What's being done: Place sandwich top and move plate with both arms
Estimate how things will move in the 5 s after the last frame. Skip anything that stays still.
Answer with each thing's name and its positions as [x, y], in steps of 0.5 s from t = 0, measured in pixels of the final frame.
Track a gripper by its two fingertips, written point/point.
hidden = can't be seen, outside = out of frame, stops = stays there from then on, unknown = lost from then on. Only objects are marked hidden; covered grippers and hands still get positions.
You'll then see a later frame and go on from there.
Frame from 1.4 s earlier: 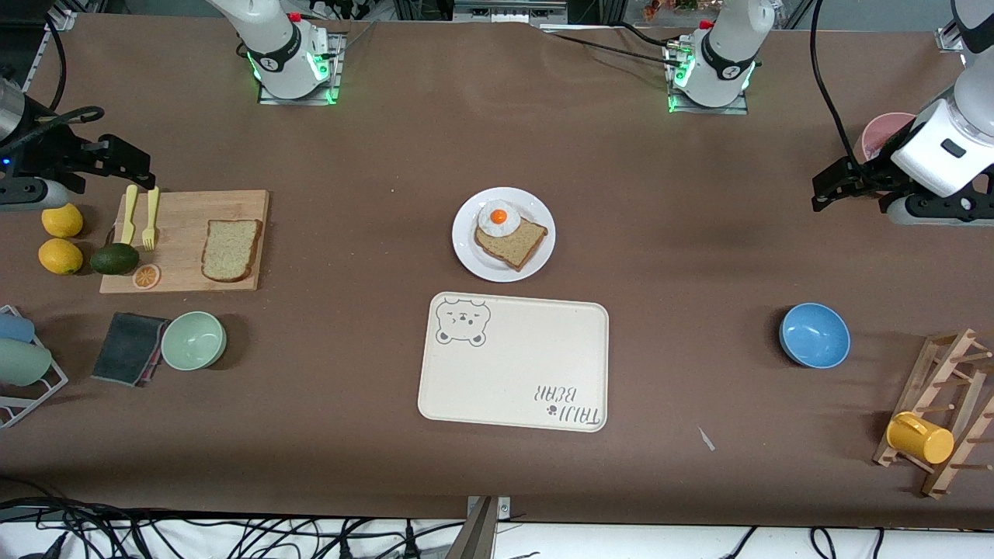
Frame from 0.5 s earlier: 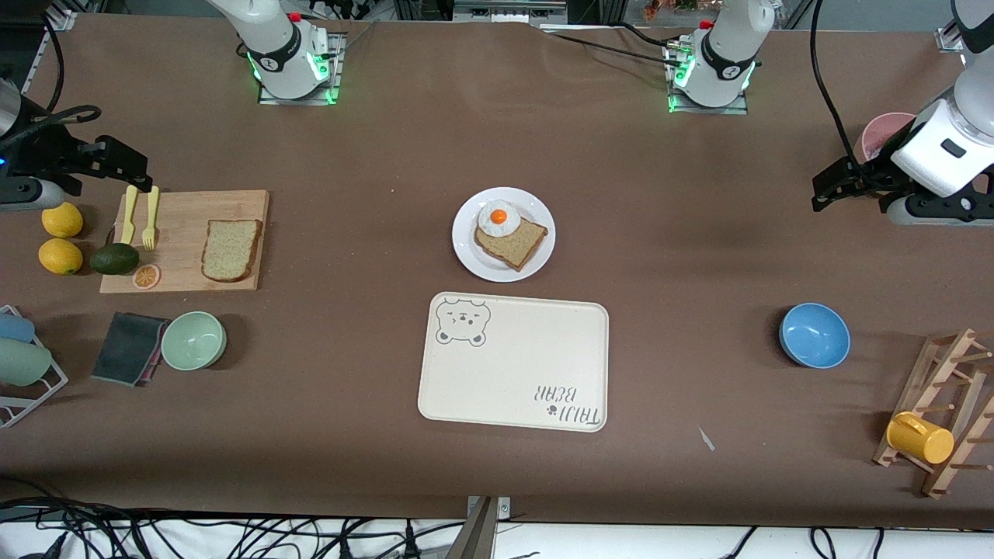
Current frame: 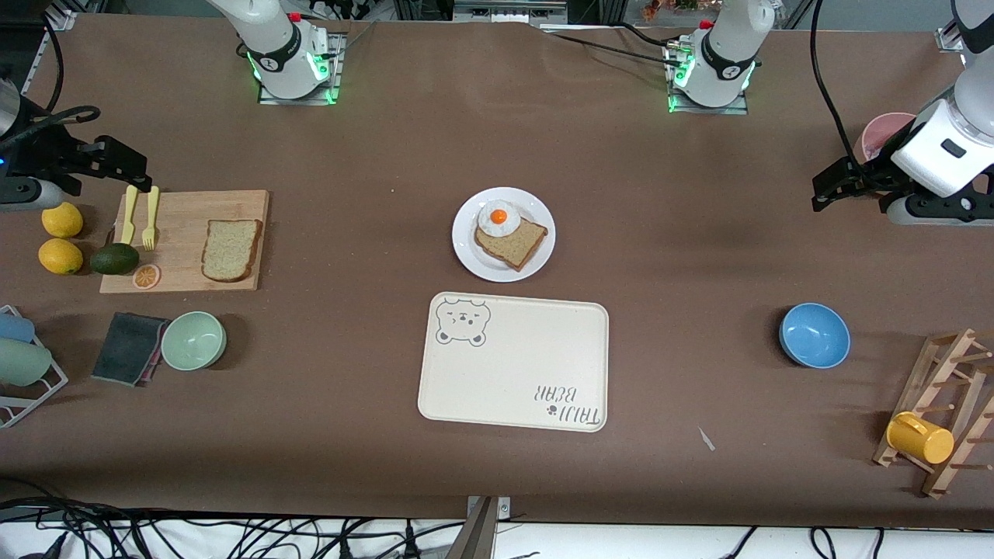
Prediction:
robot's right gripper: [83, 190]/[147, 186] [83, 190]/[147, 187] [83, 190]/[147, 187] [83, 190]/[148, 187] [84, 190]/[148, 187] [86, 191]/[150, 187] [100, 194]/[161, 190] [133, 212]/[189, 210] [167, 234]/[219, 232] [193, 239]/[243, 239] [208, 243]/[255, 243]

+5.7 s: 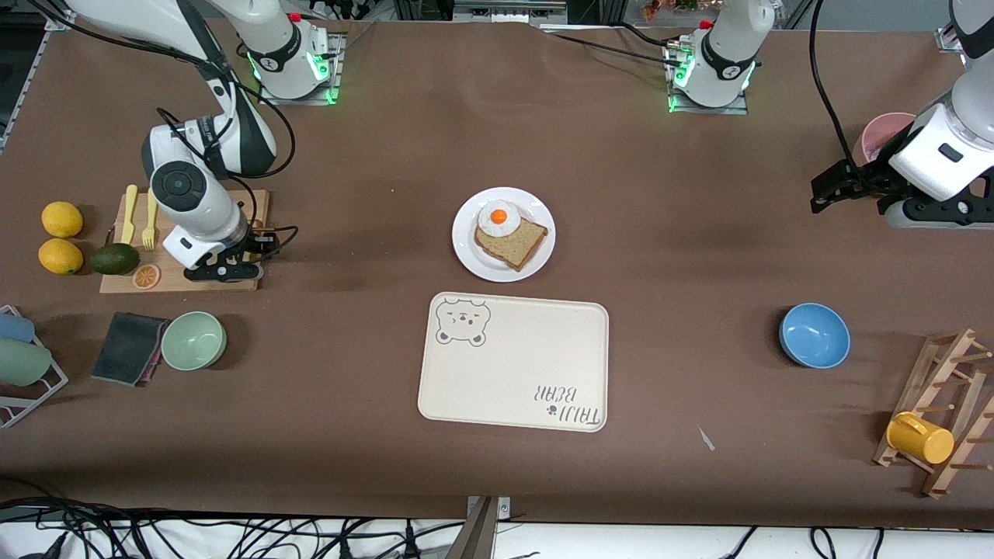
plain bread slice: [231, 250] [231, 250] [231, 250] [231, 250] [231, 250] [231, 250] hidden hidden hidden [472, 206] [486, 215]
robot's right gripper: [231, 256]/[267, 255] [236, 256]/[260, 256] [242, 256]/[261, 256] [244, 257]/[253, 256] [247, 257]/[249, 257] [246, 260]/[249, 260] [252, 258]/[255, 257] [313, 243]/[316, 243] [406, 225]/[409, 225] [474, 206]/[476, 207] [493, 212]/[496, 213]

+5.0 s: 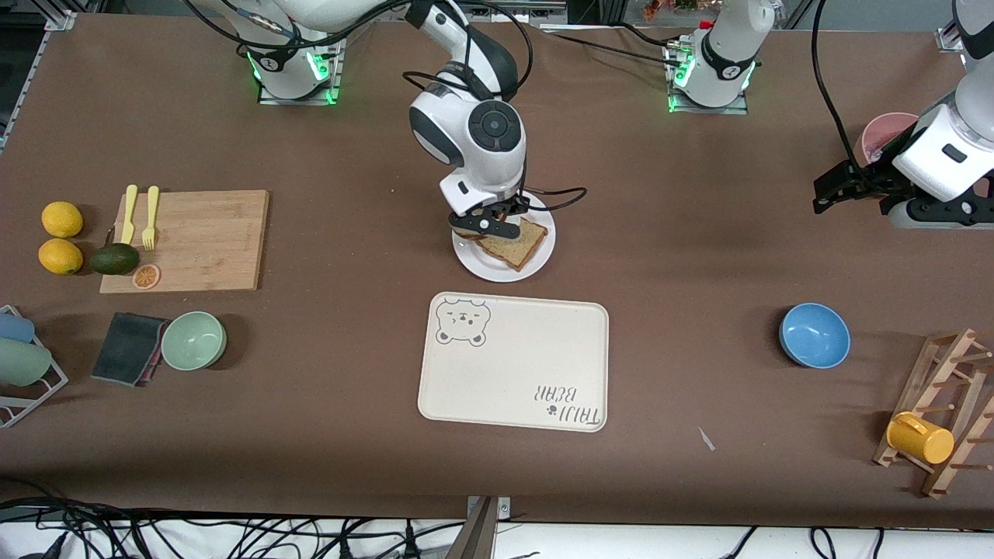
robot's left gripper: [817, 207]/[878, 208] [817, 207]/[878, 208] [817, 207]/[878, 208] [817, 207]/[878, 208] [817, 207]/[878, 208] [795, 214]/[854, 217] [698, 222]/[747, 232] [602, 244]/[642, 254] [549, 245]/[577, 254] [542, 244]/[561, 255] [541, 245]/[552, 253]
robot's right gripper: [493, 214]/[496, 214] [497, 224]/[500, 224] [497, 224]/[513, 227] [478, 231]/[505, 238] [400, 257]/[439, 263] [295, 267]/[344, 267] [168, 235]/[230, 233] [107, 192]/[169, 194] stops

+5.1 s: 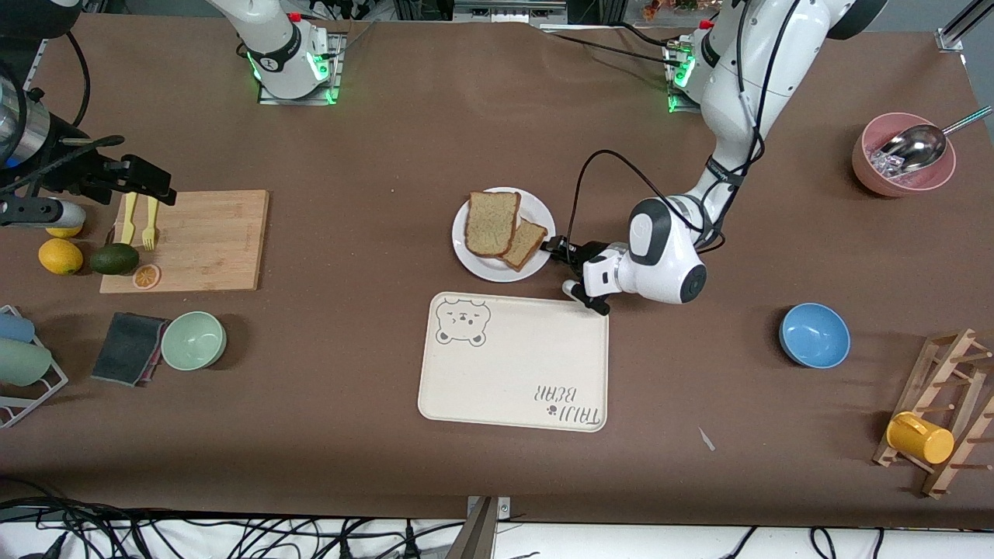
plain bread slice: [492, 224] [492, 224] [508, 233] [520, 251] [510, 304] [504, 348] [490, 347] [480, 347] stops
white round plate: [503, 234] [503, 234] [521, 244] [534, 262] [528, 314] [524, 355] [509, 354] [499, 353] stops
bread slice with fried egg: [511, 239] [511, 239] [529, 249] [544, 268] [539, 318] [535, 357] [520, 355] [509, 354] stops
robot's left gripper: [541, 245]/[552, 252] [543, 247]/[544, 248] [549, 245]/[550, 246] [586, 269]/[587, 270] [579, 318]/[580, 319] [569, 347]/[570, 348] [544, 343]/[545, 344] [543, 346]/[553, 351] [565, 344]/[589, 358] [613, 336]/[648, 356] [653, 328]/[694, 349]

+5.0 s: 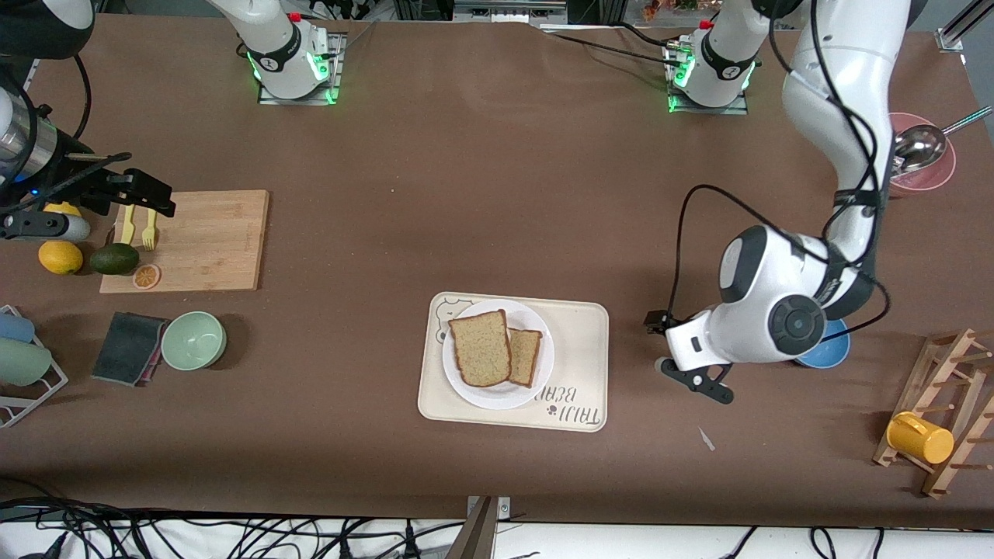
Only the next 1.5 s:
robot's left gripper: [650, 328]/[690, 348] [733, 283]/[784, 305] [801, 249]/[864, 268] [817, 210]/[880, 218]

